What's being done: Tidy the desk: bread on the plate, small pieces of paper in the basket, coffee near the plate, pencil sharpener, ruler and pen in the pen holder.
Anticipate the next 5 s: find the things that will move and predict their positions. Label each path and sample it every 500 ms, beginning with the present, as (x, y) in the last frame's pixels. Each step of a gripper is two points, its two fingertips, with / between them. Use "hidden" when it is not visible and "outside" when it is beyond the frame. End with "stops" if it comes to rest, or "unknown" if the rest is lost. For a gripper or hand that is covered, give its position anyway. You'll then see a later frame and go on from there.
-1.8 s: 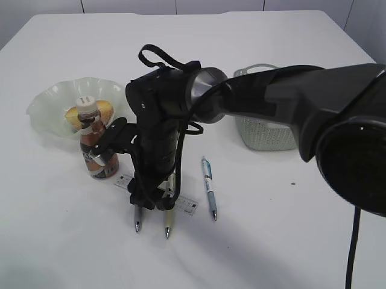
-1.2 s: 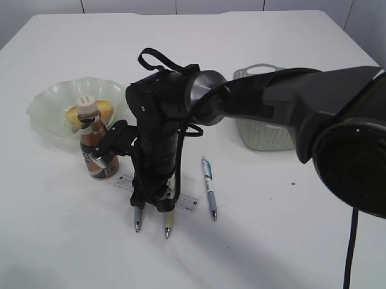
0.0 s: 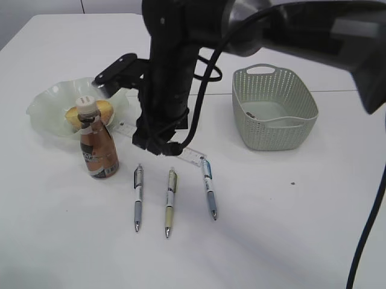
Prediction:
clear plastic ruler: (160, 143) (201, 129) (242, 116) (251, 85) (226, 52) (214, 43) (204, 34) (195, 34) (183, 39) (170, 46) (170, 53)
robot's right gripper: (156, 149)/(163, 138) (196, 96)/(205, 88) (257, 107)/(268, 100) (240, 83)/(252, 75) (219, 64)/(231, 60) (203, 35)/(215, 35) (197, 32)/(209, 35) (186, 33)/(197, 34) (170, 35)/(181, 36) (160, 50)/(170, 49) (160, 50)/(171, 48)

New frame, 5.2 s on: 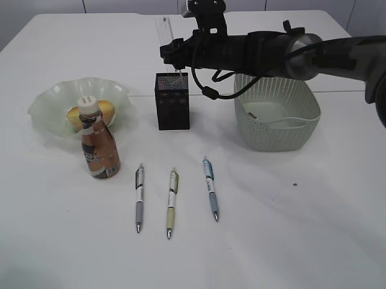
clear plastic ruler: (170, 56) (166, 86) (165, 92) stops
robot's right gripper: (158, 53)/(173, 50) (160, 49)/(177, 49) (162, 48)/(179, 48) (187, 52)/(208, 50) (183, 98)/(208, 94) (182, 144)/(207, 142) (191, 165)/(214, 161) (195, 173)/(216, 169) (201, 170)/(222, 166) (200, 173)/(221, 168) (201, 177)/(222, 172)

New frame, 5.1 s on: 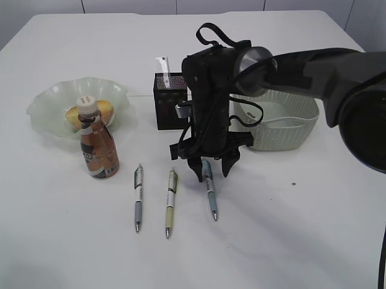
blue and white pen: (209, 188) (210, 189) (214, 173) (224, 139) (233, 105) (223, 71) (206, 52) (189, 39) (184, 49) (177, 66) (170, 91)
robot's right gripper: (201, 178)/(221, 174) (202, 181)/(218, 178) (205, 179)/(210, 178) (200, 117)/(205, 116) (227, 97)/(231, 96) (219, 64)/(223, 63) (206, 26)/(209, 27) (188, 32)/(191, 32) (183, 45)/(186, 45) (171, 45)/(185, 46) (184, 36)/(201, 36)

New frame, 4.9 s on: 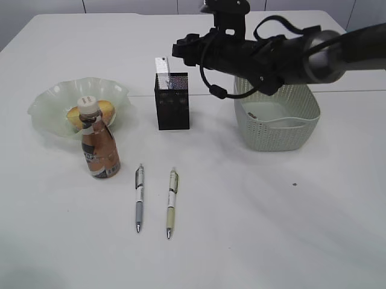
robot's right gripper: (179, 45)/(195, 45) (201, 6)/(222, 3) (205, 87)/(225, 80) (189, 137)/(211, 132) (173, 149)/(195, 142) (167, 154)/(190, 152) (163, 169)/(185, 168) (145, 166)/(166, 166) (157, 171)/(177, 170) (161, 173)/(181, 172) (160, 181)/(179, 180)

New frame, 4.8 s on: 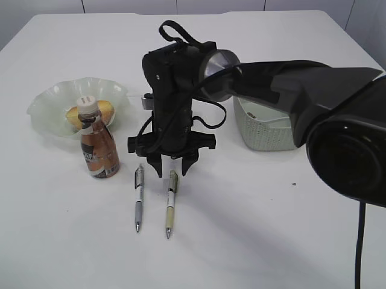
yellow-green and white pen: (171, 202) (171, 202) (170, 203) (169, 194) (182, 151) (230, 131) (211, 92) (191, 61) (184, 50) (179, 48) (182, 66)
robot's right gripper: (161, 173)/(181, 172) (160, 185)/(180, 184) (163, 186)/(177, 185) (162, 183)/(168, 182) (175, 129)/(181, 128) (225, 113)/(231, 113) (211, 64)/(216, 65) (187, 37)/(191, 38) (181, 33)/(185, 34) (176, 28)/(180, 28) (177, 48)/(181, 47)

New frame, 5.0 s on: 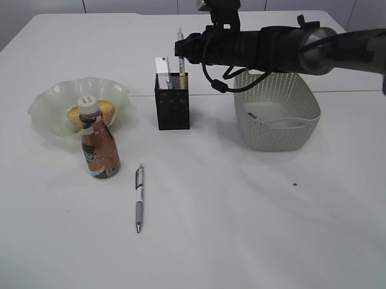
yellow-green and white pen: (182, 66) (178, 77) (175, 88) hidden hidden hidden (174, 91) hidden hidden (174, 91) (174, 91)
robot's right gripper: (177, 48)/(181, 47) (167, 47)/(181, 47) (176, 55)/(191, 57) (174, 97)/(197, 98) (138, 136)/(166, 137) (125, 160)/(150, 161) (114, 164)/(138, 165) (121, 176)/(144, 176) (125, 184)/(147, 184) (128, 195)/(150, 194) (131, 197)/(153, 196)

